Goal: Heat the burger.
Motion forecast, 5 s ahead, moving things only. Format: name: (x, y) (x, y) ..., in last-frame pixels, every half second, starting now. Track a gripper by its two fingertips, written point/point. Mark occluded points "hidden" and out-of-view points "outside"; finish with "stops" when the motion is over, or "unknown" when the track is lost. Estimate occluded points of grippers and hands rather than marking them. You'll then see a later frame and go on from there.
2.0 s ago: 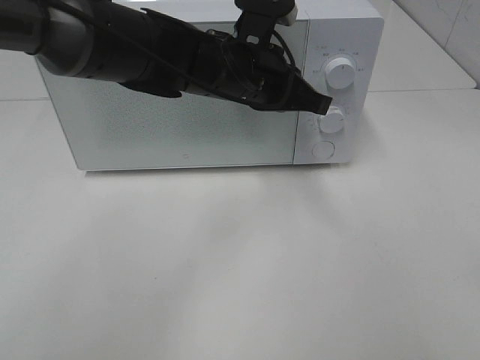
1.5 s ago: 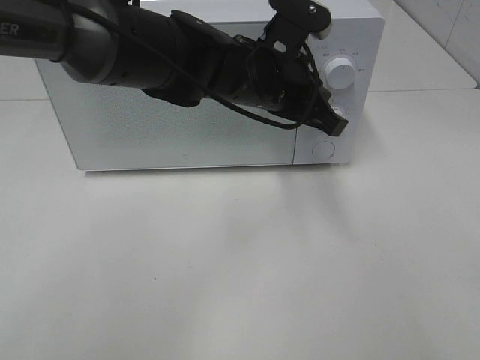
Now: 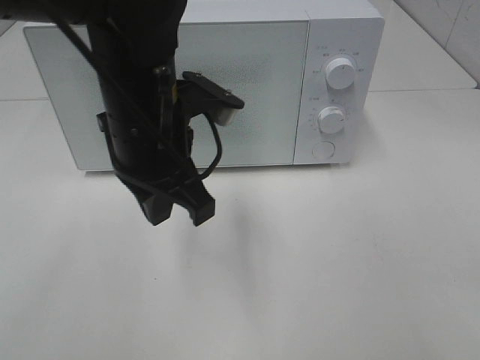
right gripper: outside outside outside outside outside outside outside outside outside (446, 85)/(467, 84) (392, 100)/(426, 95)

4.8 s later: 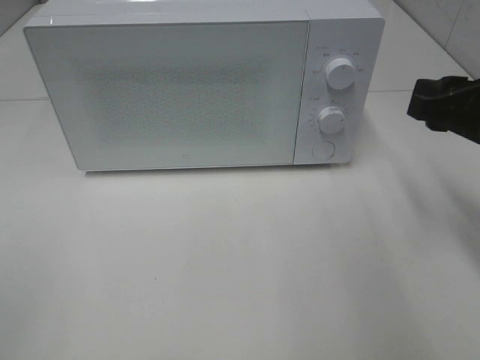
right gripper: (419, 86)/(449, 83) (352, 120)/(392, 113) (313, 124)/(353, 119) (308, 128)/(348, 121) (319, 121)/(350, 119) (319, 128)/(350, 126) (315, 114)/(348, 114) (314, 122)/(347, 120) (316, 123)/(346, 121) (319, 120)/(344, 119) (322, 115)/(341, 123)

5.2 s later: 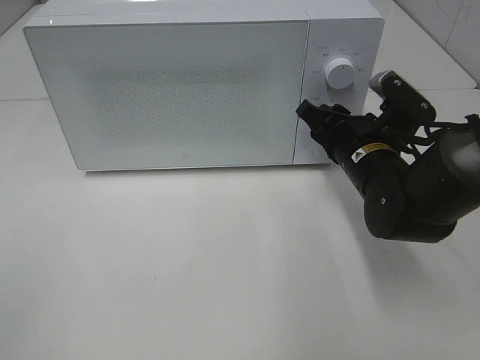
right gripper: (323, 112)/(340, 126) (331, 109)/(330, 133) (328, 102)/(331, 136) (325, 96)/(331, 139) (299, 91)/(318, 114) (296, 162)/(306, 132) (324, 182)/(351, 180) (373, 162)/(420, 159) outside outside outside

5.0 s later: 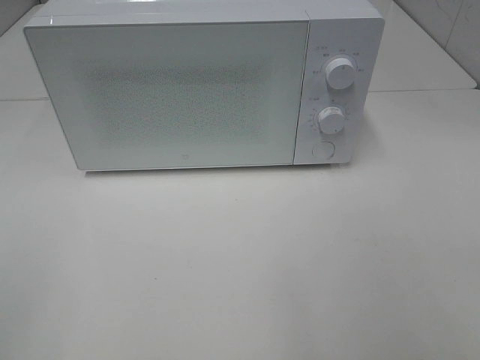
right gripper: outside outside outside outside outside outside outside outside (409, 106)/(416, 103) (342, 133)/(348, 129) (335, 148)/(339, 148)

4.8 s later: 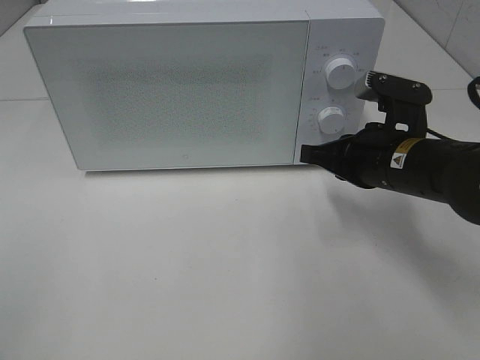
white microwave door: (173, 95) (173, 95) (173, 95) (173, 95) (173, 95) (173, 95) (173, 95) (173, 95) (173, 95) (173, 99) (153, 130)
right gripper: (339, 144)/(344, 140) (328, 155)/(332, 158) (326, 152)/(329, 157) (326, 142)/(329, 147) (325, 148)/(327, 153) (323, 154)/(325, 159) (316, 148)/(318, 153) stops

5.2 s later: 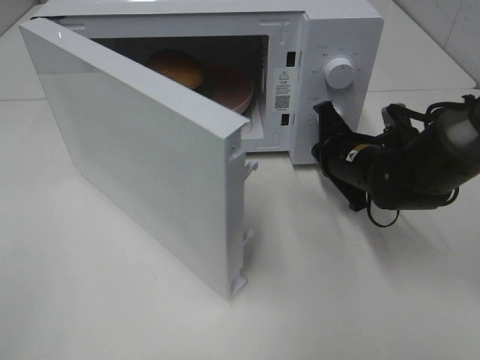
white microwave door: (139, 150) (107, 175) (99, 180) stops
right gripper: (314, 148)/(317, 154) (320, 141)/(322, 146) (330, 161)/(334, 162) (349, 209)/(356, 210) (331, 215)/(338, 213) (304, 205)/(310, 203) (273, 193)/(279, 191) (242, 180)/(249, 179) (223, 168)/(230, 166) (218, 162)/(226, 160) (221, 161)/(229, 159)

